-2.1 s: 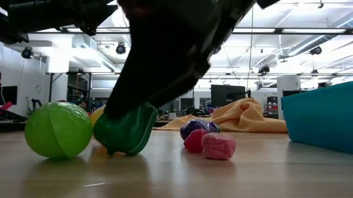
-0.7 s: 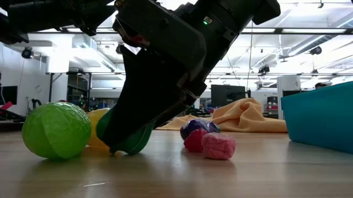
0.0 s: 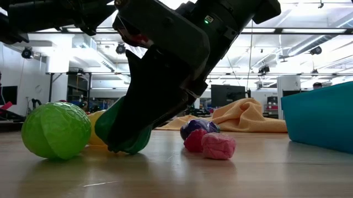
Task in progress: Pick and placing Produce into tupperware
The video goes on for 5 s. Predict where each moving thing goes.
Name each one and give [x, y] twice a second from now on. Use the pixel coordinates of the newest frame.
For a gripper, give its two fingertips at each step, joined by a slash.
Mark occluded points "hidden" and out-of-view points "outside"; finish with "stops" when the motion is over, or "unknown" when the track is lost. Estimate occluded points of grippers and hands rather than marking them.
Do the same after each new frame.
green toy bell pepper: [124, 125] [164, 96] [219, 59] [283, 48] [327, 65] [342, 79] [343, 81] hidden hidden hidden hidden
robot's right gripper: [113, 142]/[127, 139] [148, 113]/[155, 113] [216, 58]/[219, 61] [283, 58]/[285, 62] [337, 77]/[336, 81] [350, 94]/[350, 94] outside/[350, 95] outside/[352, 95] [281, 10]/[268, 30] outside outside

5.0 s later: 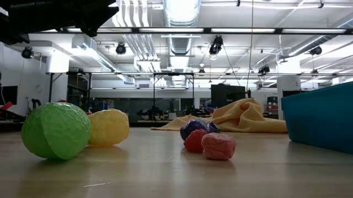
robot's left gripper: [116, 7]/outside [117, 8]/[114, 1] [118, 12]/[116, 5] [121, 14]/[120, 7] [122, 14]/[120, 8] [124, 17]/[123, 13] [128, 10]/[125, 6] [152, 23]/[152, 17] [157, 47]/[149, 41] [137, 78]/[127, 67] [135, 96]/[120, 86]
robot's right gripper: outside [240, 3]/[239, 3] [278, 1]/[278, 1] [287, 10]/[287, 10] [287, 17]/[287, 17] [286, 14]/[285, 14] [286, 11]/[280, 16] [287, 7]/[281, 13] [287, 7]/[281, 13] [285, 14]/[280, 18] [284, 17]/[280, 21]

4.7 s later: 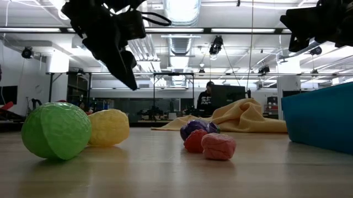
yellow toy corn: [102, 128] [102, 128] [102, 128] [102, 128] [102, 128] [101, 128] [98, 128] [97, 128] [95, 127] [110, 116] [155, 88]
robot's left gripper: [135, 86]/[124, 75] [131, 101]/[115, 91] [118, 102]/[110, 84] [110, 106]/[110, 87] [114, 118]/[115, 101] [111, 124]/[110, 110] [107, 139]/[105, 130] [108, 141]/[106, 133] [106, 140]/[105, 136] [117, 129]/[114, 122] [166, 98]/[166, 89]
robot's right gripper: [285, 14]/[280, 18] [284, 17]/[280, 21] stops

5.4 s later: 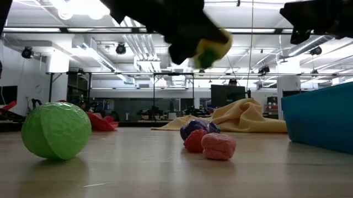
yellow toy corn: [213, 48] [253, 31] [302, 38] [326, 55] [330, 64] hidden hidden hidden hidden hidden hidden
robot's left gripper: [221, 50]/[225, 37] [261, 29]/[266, 13] [314, 18]/outside [338, 52]/outside [341, 54]/outside [342, 54]/outside [281, 52]/[290, 32] [255, 68]/[264, 56] [206, 23]/[209, 13] [126, 9]/[124, 0] [99, 32]/[98, 24]
robot's right gripper: [283, 7]/[280, 11] outside/[282, 1] outside outside outside outside/[282, 0] outside/[281, 3] [284, 1]/[281, 4] [284, 4]/[280, 8] [284, 6]/[281, 9] [287, 12]/[282, 16]

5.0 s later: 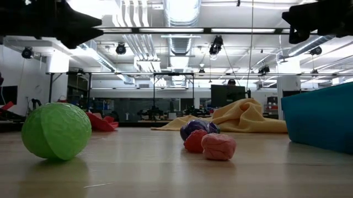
purple toy eggplant: [199, 130] [199, 130] [199, 130] [199, 130] [198, 131] [197, 132] [195, 132] [196, 131] [207, 90] [250, 62] [292, 58]
robot's right gripper: [287, 12]/[282, 16] [259, 19]/[245, 29] [213, 52]/[199, 59] [213, 102]/[194, 107] [205, 122]/[185, 123] [209, 141]/[188, 139] [199, 145]/[183, 142] [195, 144]/[185, 141] [201, 104]/[193, 105] [247, 52]/[240, 58] [298, 64]/[290, 71]

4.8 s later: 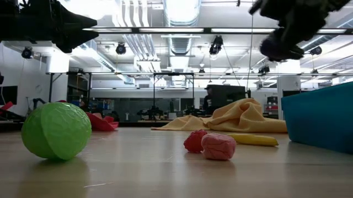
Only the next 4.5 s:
purple toy eggplant: [281, 49] [309, 71] hidden hidden hidden hidden hidden hidden hidden hidden
thin yellow toy vegetable: [251, 140] [251, 140] [251, 140] [251, 140] [251, 140] [251, 140] [251, 140] [251, 140] [252, 139] [255, 125]
robot's right gripper: [277, 53]/[270, 59] [314, 76]/[307, 84] [332, 87]/[324, 95] [344, 95]/[329, 106] [310, 55]/[296, 75] [273, 44]/[263, 66] [244, 94]/[242, 103] [246, 138]/[244, 137] [254, 150]/[250, 147] [256, 131]/[256, 131]

